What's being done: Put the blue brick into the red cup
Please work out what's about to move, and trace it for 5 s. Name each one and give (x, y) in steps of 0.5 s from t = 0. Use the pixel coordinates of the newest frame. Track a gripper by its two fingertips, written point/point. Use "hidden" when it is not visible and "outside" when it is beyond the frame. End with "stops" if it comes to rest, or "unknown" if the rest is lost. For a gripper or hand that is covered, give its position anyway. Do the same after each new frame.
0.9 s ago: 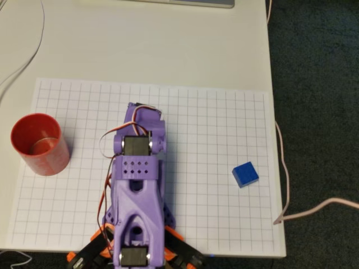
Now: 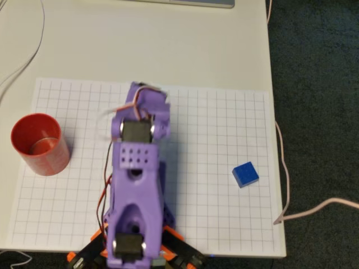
gripper: (146, 97)/(146, 97) (189, 70)/(189, 70) (239, 114)/(239, 114) (245, 160)/(245, 160) (237, 167)/(237, 167) (230, 171)/(262, 156) (238, 179)/(272, 165) (236, 181)/(260, 171) (244, 181)/(257, 176) (287, 112)/(301, 103) (202, 18)/(208, 2)

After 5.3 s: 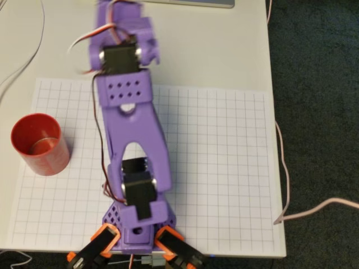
blue brick: hidden (11, 119) hidden hidden hidden hidden (43, 152) stops
gripper: (109, 14)/outside (21, 131)/(11, 113) (31, 140)/(21, 124) (42, 145)/(33, 128) (36, 138)/(26, 120) (36, 136)/(5, 85) (52, 100)/(52, 100) (139, 49)/(139, 49) (146, 99)/(146, 99) (148, 126)/(148, 126) (148, 126)/(148, 126)

